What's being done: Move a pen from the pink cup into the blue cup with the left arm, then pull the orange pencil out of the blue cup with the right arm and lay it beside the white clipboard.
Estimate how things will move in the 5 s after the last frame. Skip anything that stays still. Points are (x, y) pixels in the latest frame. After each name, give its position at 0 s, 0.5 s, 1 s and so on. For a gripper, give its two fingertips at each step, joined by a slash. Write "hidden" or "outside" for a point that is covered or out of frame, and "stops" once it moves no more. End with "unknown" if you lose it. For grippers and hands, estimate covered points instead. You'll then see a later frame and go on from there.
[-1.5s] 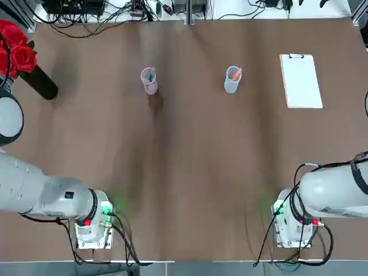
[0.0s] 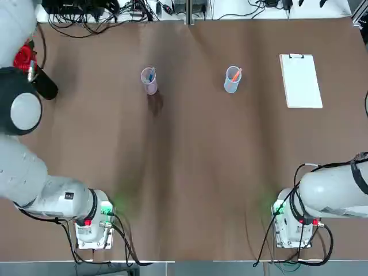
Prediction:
left gripper: outside outside outside (144, 65)/(156, 67) (146, 67)/(157, 69) (148, 68)/(157, 70) stops

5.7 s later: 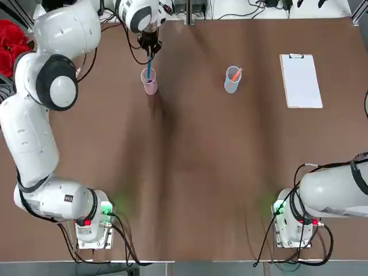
blue pen: (149, 65) (162, 51) (178, 41) (205, 44) (220, 53) (227, 62) (232, 70) (231, 73) (230, 76) stops
left gripper: (148, 56)/(152, 56) (160, 44)/(164, 44) (175, 35)/(179, 34) (201, 38)/(205, 37) (217, 49)/(221, 47) (223, 58)/(227, 56) (227, 65)/(231, 62) (226, 65)/(233, 61) (225, 65)/(234, 59) (217, 61)/(229, 53) (183, 39)/(196, 31)
right gripper: (298, 7)/(319, 8) (299, 7)/(319, 8) (299, 7)/(320, 8) (299, 7)/(320, 8) (299, 7)/(320, 8) (299, 7)/(320, 8) (299, 7)/(320, 8) (299, 7)/(320, 8) (299, 7)/(320, 8) (294, 10)/(315, 11) (271, 21)/(289, 24)

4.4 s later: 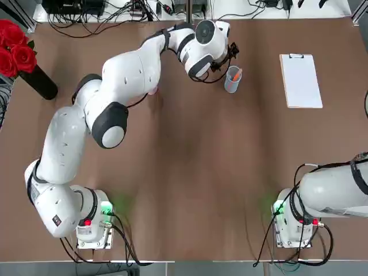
left gripper: (224, 65)/(235, 57) (190, 43)/(203, 35) (163, 25)/(177, 17) outside outside outside outside outside outside outside outside
right gripper: (299, 7)/(320, 8) (276, 18)/(294, 21) (255, 32)/(270, 37) (244, 53)/(257, 60) (242, 61)/(253, 68) (238, 65)/(248, 71) (237, 70)/(245, 75) (238, 70)/(245, 75) (238, 70)/(243, 74) stops

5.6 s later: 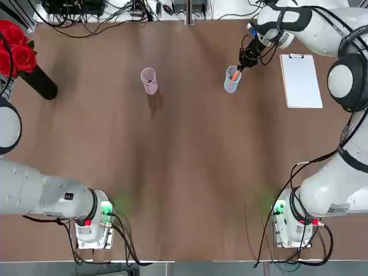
orange pencil: (235, 77) (233, 74) (235, 71) (240, 64) (250, 62) (266, 68) (275, 77) (275, 84) (274, 85) (275, 82) (275, 80)
right gripper: (238, 69)/(241, 71) (237, 64)/(241, 67) (240, 59)/(244, 62) (245, 52)/(249, 54) (254, 48)/(258, 50) (269, 53)/(273, 55) (277, 63)/(281, 65) (276, 70)/(280, 71) (275, 71)/(278, 72) (273, 69)/(277, 70) (272, 68)/(276, 69)

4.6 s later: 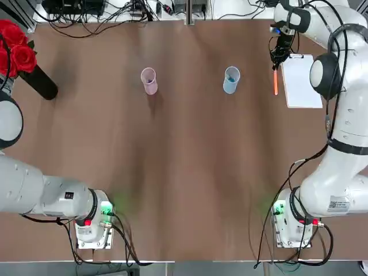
right gripper: (273, 69)/(277, 70) (272, 68)/(276, 69) (271, 68)/(275, 68) (271, 68)/(275, 68) (272, 65)/(279, 64) (274, 57)/(287, 55) (284, 39)/(300, 39) (294, 22)/(313, 24) (304, 5)/(325, 8) (302, 10)/(323, 13) (305, 4)/(327, 7)

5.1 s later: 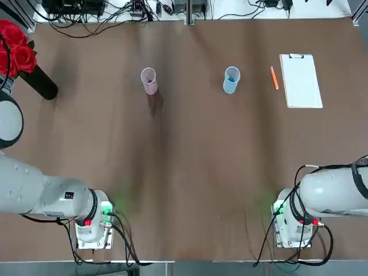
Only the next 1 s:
right gripper: (306, 2)/(328, 6) (303, 4)/(324, 7) (300, 6)/(321, 8)

